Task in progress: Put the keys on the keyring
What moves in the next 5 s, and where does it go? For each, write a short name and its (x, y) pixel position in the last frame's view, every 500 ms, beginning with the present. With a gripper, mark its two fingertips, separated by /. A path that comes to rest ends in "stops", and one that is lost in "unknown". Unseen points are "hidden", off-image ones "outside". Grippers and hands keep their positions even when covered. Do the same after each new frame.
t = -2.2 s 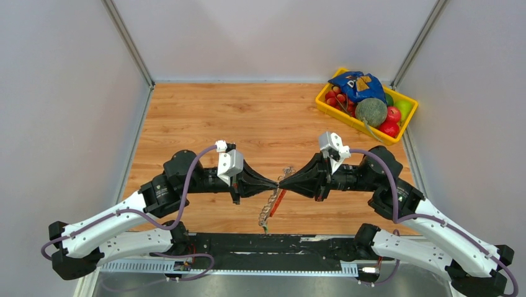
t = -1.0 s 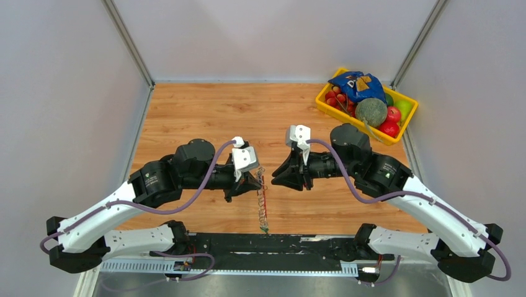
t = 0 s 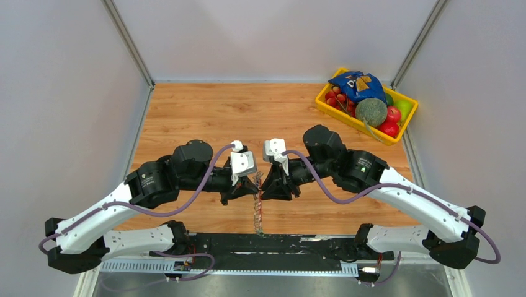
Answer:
large keyring with red grip and keys: (259, 202) (258, 203) (259, 201) (262, 198) (265, 195) (269, 190) (269, 190) (265, 194) (264, 195) (269, 193) (269, 197)
robot's left gripper: (257, 191)/(257, 191) (256, 191)/(256, 191) (252, 189)/(253, 194) (251, 180)/(252, 192) (257, 171)/(258, 184) (260, 172)/(261, 184) (264, 173)/(264, 185) (266, 175)/(266, 185) (266, 179)/(266, 179) (269, 179)/(269, 179) (265, 187)/(265, 187)
robot's right gripper: (261, 197)/(260, 190) (258, 192)/(258, 192) (256, 189)/(256, 189) (263, 182)/(263, 182) (267, 180)/(267, 180) (271, 177)/(271, 177) (270, 177)/(270, 177) (267, 179)/(267, 179) (266, 180)/(266, 180) (273, 182)/(274, 174) (277, 186)/(278, 179)

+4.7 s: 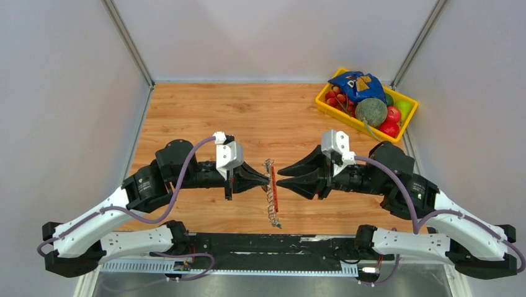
large keyring with red grip and keys: (272, 193) (267, 200) (262, 205) (262, 206) (260, 207) (259, 206) (263, 204) stops
robot's left gripper: (269, 181)/(269, 181) (265, 190)/(265, 190) (262, 194)/(262, 194) (260, 196)/(260, 196) (260, 195)/(260, 195) (259, 196)/(259, 196) (258, 188)/(258, 195) (258, 183)/(259, 194) (259, 183)/(260, 194) (261, 187)/(261, 190) (261, 191)/(261, 191)
robot's right gripper: (276, 182)/(277, 172) (275, 191)/(276, 184) (269, 200)/(269, 192) (264, 200)/(264, 193) (262, 198)/(262, 192) (260, 195)/(260, 195) (263, 190)/(263, 190) (265, 187)/(265, 187) stops

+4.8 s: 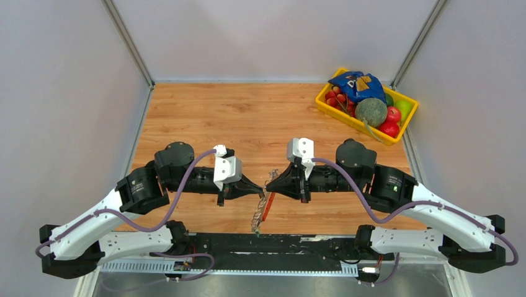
large keyring with red grip and keys: (265, 201) (266, 202) (267, 201) (266, 200) (265, 198) (265, 196) (263, 195) (260, 199) (260, 204) (259, 208) (257, 208)
robot's left gripper: (261, 191)/(261, 191) (262, 190)/(262, 190) (263, 190)/(263, 190) (265, 189)/(265, 192) (266, 189)/(266, 192) (265, 188)/(265, 188) (260, 184)/(260, 184) (257, 191)/(257, 191) (258, 199)/(258, 199) stops
robot's right gripper: (267, 188)/(267, 188) (268, 186)/(268, 186) (268, 183)/(268, 183) (266, 183)/(266, 183) (264, 183)/(264, 183) (265, 186)/(265, 186) (275, 190)/(277, 180) (269, 201)/(271, 185) (265, 201)/(265, 186) (259, 200)/(258, 191) (256, 199)/(256, 191)

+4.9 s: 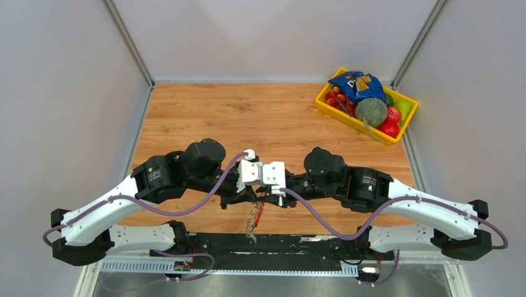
robot's left gripper: (256, 200)/(256, 200) (255, 200)/(255, 200) (254, 200)/(254, 200) (255, 199)/(255, 199) (255, 198)/(255, 198) (254, 199)/(254, 199) (254, 199)/(254, 199) (254, 199)/(254, 199) (254, 200)/(254, 200) (252, 196)/(252, 199) (249, 185)/(249, 196)

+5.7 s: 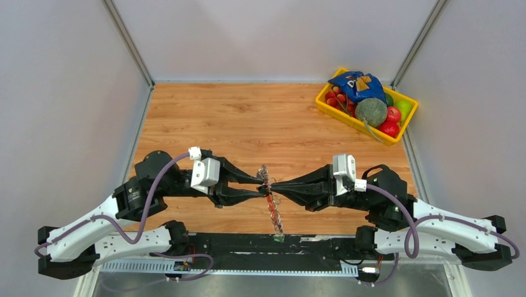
large keyring with red grip and keys: (270, 201) (272, 200) (270, 197) (272, 195) (270, 194) (270, 195) (269, 197) (268, 196) (267, 195) (260, 203) (258, 205)
robot's left gripper: (265, 183)/(265, 193) (269, 189)/(269, 189) (269, 191)/(269, 191) (273, 192)/(273, 192) (267, 184)/(267, 198) (259, 175)/(260, 193) (269, 180)/(269, 190) (269, 186)/(269, 186) (266, 183)/(266, 183) (264, 187)/(264, 187) (261, 195)/(261, 195)
robot's right gripper: (271, 187)/(271, 187) (274, 186)/(274, 186) (274, 182)/(274, 182) (271, 177)/(271, 177) (271, 176)/(271, 176) (271, 178)/(271, 178) (269, 181)/(269, 181) (267, 183)/(267, 183) (273, 182)/(274, 176) (269, 184)/(271, 171) (264, 199)/(265, 187)

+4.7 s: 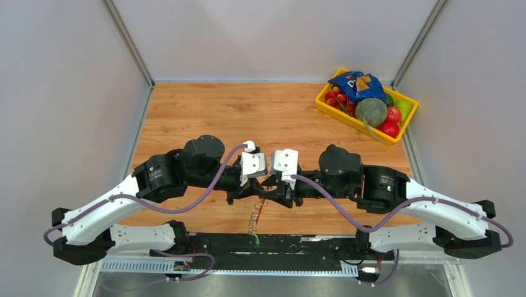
large keyring with red grip and keys: (260, 204) (257, 206) (256, 206) (254, 209) (253, 209) (254, 207) (260, 200) (261, 198) (262, 197) (265, 196) (269, 194)
robot's left gripper: (264, 193)/(264, 193) (259, 196)/(259, 196) (256, 199)/(256, 199) (255, 199)/(255, 199) (255, 199)/(255, 199) (253, 199)/(253, 199) (244, 185)/(244, 197) (256, 177)/(257, 189) (261, 178)/(262, 187) (265, 184)/(265, 184) (271, 188)/(271, 188)
robot's right gripper: (261, 195)/(262, 184) (264, 199)/(265, 187) (260, 199)/(261, 188) (256, 200)/(257, 190) (255, 198)/(255, 194) (253, 197)/(253, 197) (261, 189)/(261, 189) (263, 184)/(263, 184) (266, 181)/(266, 181) stops

